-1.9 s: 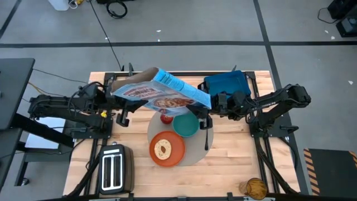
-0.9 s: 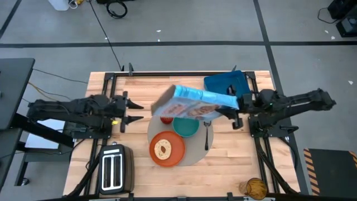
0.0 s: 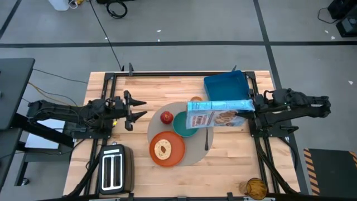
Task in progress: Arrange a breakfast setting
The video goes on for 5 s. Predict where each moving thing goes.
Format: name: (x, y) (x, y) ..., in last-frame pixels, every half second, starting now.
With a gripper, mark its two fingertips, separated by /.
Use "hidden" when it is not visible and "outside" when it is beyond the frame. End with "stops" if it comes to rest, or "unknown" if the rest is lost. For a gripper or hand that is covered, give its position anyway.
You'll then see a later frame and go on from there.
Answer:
blue cereal bag: (218, 114) (211, 117) (203, 117) (198, 119) (195, 123) (194, 124) (195, 125) stops
robot's right gripper: (234, 115)/(233, 109) (227, 117)/(226, 110) (220, 114)/(218, 107) (216, 115)/(212, 109) (213, 116)/(209, 110) (210, 118)/(206, 112) (212, 118)/(208, 112) (213, 118)/(209, 113) (213, 118)/(209, 112) (216, 120)/(212, 115) (216, 121)/(213, 115)

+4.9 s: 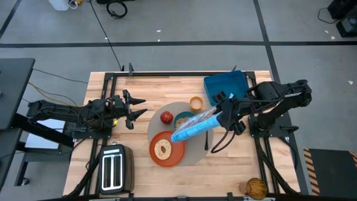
blue cereal bag: (197, 124) (196, 126) (196, 126) (196, 126) (195, 126) (198, 121) (203, 105) (200, 100) (188, 100) (176, 100) (175, 95)
robot's left gripper: (146, 101)/(147, 109) (146, 101)/(147, 109) (146, 101)/(147, 109) (146, 101)/(147, 109) (146, 101)/(147, 109) (146, 101)/(147, 109) (146, 101)/(147, 108) (149, 104)/(150, 111) (159, 103)/(160, 112) (171, 106)/(169, 120) (172, 99)/(171, 113)
robot's right gripper: (217, 120)/(213, 114) (216, 121)/(212, 115) (216, 121)/(212, 115) (216, 122)/(212, 116) (215, 122)/(211, 117) (216, 118)/(213, 112) (221, 102)/(221, 95) (215, 98)/(215, 91) (206, 101)/(205, 94) (198, 101)/(196, 94) (198, 100)/(197, 92)

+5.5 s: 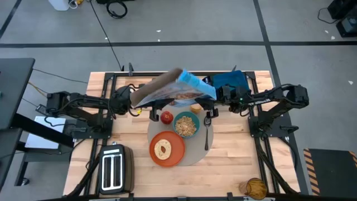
blue cereal bag: (174, 90) (166, 82) (141, 75) (129, 73) (124, 74) (123, 75) (125, 76) (127, 76) (128, 77) (129, 77) (129, 80)
robot's left gripper: (174, 94)/(174, 98) (158, 89)/(158, 89) (132, 88)/(132, 88) (120, 89)/(123, 89) (118, 84)/(127, 85) (117, 72)/(126, 73) (120, 74)/(130, 76) (118, 70)/(128, 73) (123, 74)/(132, 78) (122, 71)/(132, 77) (120, 66)/(130, 73)
robot's right gripper: (195, 99)/(194, 89) (194, 100)/(194, 85) (192, 107)/(194, 92) stops

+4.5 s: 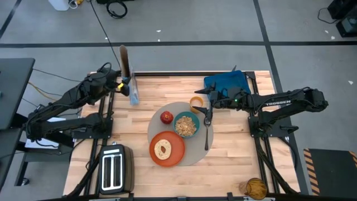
robot's left gripper: (122, 71)/(132, 77) (120, 66)/(130, 73) (134, 72)/(139, 82) (157, 106)/(156, 113) (153, 114)/(153, 116) (144, 121)/(144, 122) (142, 124)/(142, 124) (142, 118)/(142, 118) (138, 126)/(138, 126) stops
robot's right gripper: (192, 106)/(194, 92) (192, 107)/(194, 93) (195, 107)/(196, 92) (198, 105)/(199, 95) (214, 100)/(214, 97) (221, 109)/(221, 107) (223, 113)/(223, 113) (222, 112)/(222, 111) stops

